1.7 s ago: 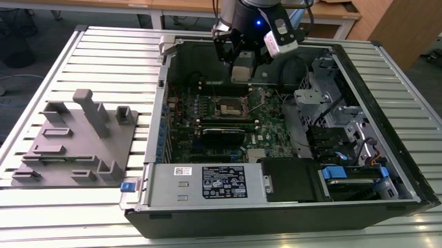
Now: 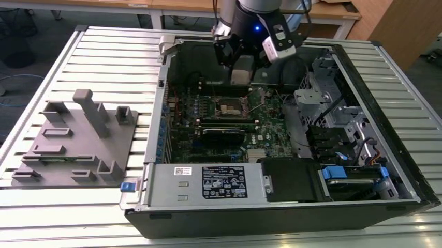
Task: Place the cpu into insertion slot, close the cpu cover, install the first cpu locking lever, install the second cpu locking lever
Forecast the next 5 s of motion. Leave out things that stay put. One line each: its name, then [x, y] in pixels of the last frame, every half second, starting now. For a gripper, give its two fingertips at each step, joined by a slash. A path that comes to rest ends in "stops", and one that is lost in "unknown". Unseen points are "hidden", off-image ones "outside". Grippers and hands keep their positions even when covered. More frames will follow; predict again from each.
square silver CPU: [240, 77] [240, 78] [239, 79] [238, 80] [238, 82] [237, 82] [237, 83] stops
gripper: [249, 84]/[231, 83] [249, 85]/[230, 85] [248, 86]/[230, 86] [247, 88]/[229, 87] [246, 88]/[228, 88] [246, 89]/[228, 88] [245, 90]/[227, 89] stops

